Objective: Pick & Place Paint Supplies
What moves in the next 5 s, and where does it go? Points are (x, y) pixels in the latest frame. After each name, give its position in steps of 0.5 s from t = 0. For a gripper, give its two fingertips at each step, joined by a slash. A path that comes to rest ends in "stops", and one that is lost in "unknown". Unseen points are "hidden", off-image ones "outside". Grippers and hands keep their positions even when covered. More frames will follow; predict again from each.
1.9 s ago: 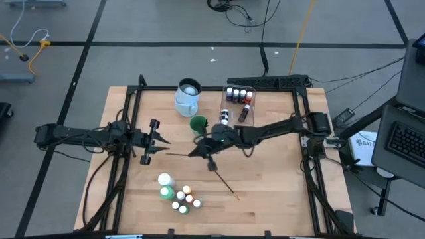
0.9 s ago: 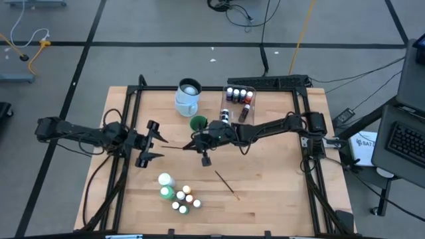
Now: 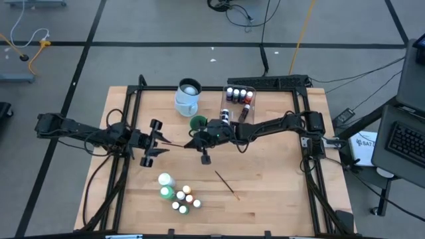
thin dark paintbrush: (175, 145) (176, 147) (175, 147) (178, 134) (193, 122) hidden hidden hidden (203, 127) stops
robot's left gripper: (170, 143)/(169, 150) (170, 148)/(170, 149) (172, 147)/(172, 147) (174, 136)/(174, 136) (202, 116)/(202, 116) (209, 112)/(209, 112) (208, 116)/(208, 116) (207, 115)/(209, 119) (175, 115)/(176, 118) (170, 129)/(170, 129) (170, 127)/(170, 128)
robot's right gripper: (184, 146)/(184, 146) (186, 147)/(186, 147) (200, 143)/(200, 136) (243, 151)/(243, 151) (243, 149)/(243, 149) (243, 150)/(243, 150) (244, 150)/(244, 150) (243, 150)/(243, 150) (243, 151)/(243, 151) (244, 149)/(244, 149) (236, 168)/(236, 168)

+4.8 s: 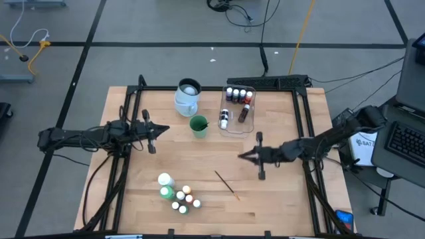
paintbrush with orange bristles: (227, 185) (227, 185) (227, 185) (227, 185) (227, 185) (227, 186) (225, 186) (225, 187) (225, 187) (224, 186) (221, 177)
robot's right gripper: (238, 156)/(238, 156) (234, 185)/(234, 184) (235, 204)/(237, 196) (236, 204)/(237, 197) (237, 203)/(239, 196) (234, 200)/(236, 194) (236, 197)/(239, 190) (243, 189)/(247, 183) (242, 192)/(243, 189) (242, 191)/(242, 190) (234, 182)/(234, 182)

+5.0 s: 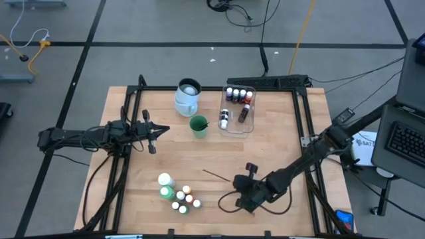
paintbrush with orange bristles: (221, 177) (197, 164) (188, 158) (183, 156) (181, 155) (180, 152) (178, 149) (177, 144) (176, 135) (181, 116) (199, 121)
robot's left gripper: (170, 127)/(170, 128) (169, 144)/(168, 146) (167, 151)/(164, 161) (170, 150)/(166, 164) (170, 153)/(167, 162) (169, 156)/(169, 157) (172, 154)/(172, 154) (175, 144)/(175, 144) (176, 140)/(176, 140) (180, 113)/(180, 113) (206, 115)/(206, 115)
robot's right gripper: (234, 182)/(234, 182) (205, 168)/(205, 168) (197, 158)/(197, 158) (191, 154)/(191, 154) (191, 153)/(191, 153) (192, 152)/(192, 152) (195, 157)/(195, 154) (206, 163)/(207, 160) (233, 162)/(233, 162) (237, 156)/(237, 156) (237, 152)/(237, 152)

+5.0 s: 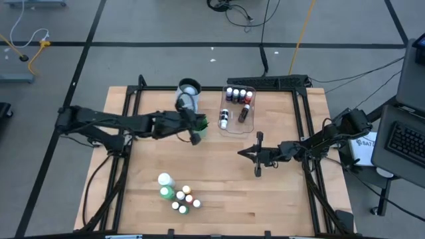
robot's left gripper: (206, 115)/(206, 115) (207, 115)/(208, 115) (205, 113)/(207, 117) (178, 108)/(181, 114) (172, 137)/(172, 137) (172, 142)/(172, 143) (172, 150)/(172, 151) (172, 144)/(172, 145) (172, 144)/(172, 144) (172, 138)/(172, 138) (174, 134)/(174, 134)
robot's right gripper: (237, 152)/(237, 152) (237, 152)/(237, 151) (237, 152)/(237, 152) (237, 152)/(237, 152) (238, 159)/(237, 159) (237, 157)/(237, 157) (237, 159)/(237, 158) (237, 160)/(237, 160) (236, 157)/(236, 157) (218, 171)/(218, 170) (195, 207)/(193, 195)

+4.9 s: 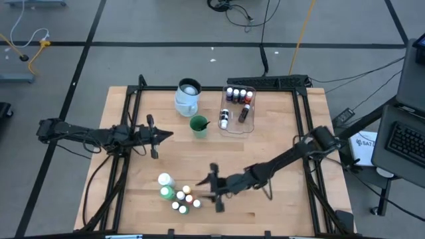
small gray-green paint bottle with white cap: (198, 204) (198, 204) (198, 204) (198, 204) (198, 203) (198, 201) (198, 203) (219, 150) (226, 125) (232, 101) (233, 103)
robot's right gripper: (197, 198)/(196, 187) (196, 211)/(195, 196) (195, 209)/(196, 195) (195, 208)/(196, 195) (196, 207)/(196, 196) (195, 204)/(195, 198) (196, 206)/(196, 200) (218, 149)/(220, 143) (221, 105)/(224, 100) (229, 98)/(232, 94) (233, 100)/(236, 96)

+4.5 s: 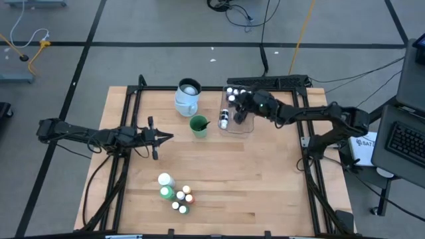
robot's right gripper: (229, 98)/(232, 94) (233, 100)/(236, 96) (233, 99)/(236, 95) (233, 103)/(235, 100) (229, 104)/(232, 100) (231, 97)/(236, 90) (240, 150)/(239, 147) (234, 168)/(234, 167) (204, 185)/(202, 181) (191, 202)/(185, 192) (192, 204)/(185, 194)

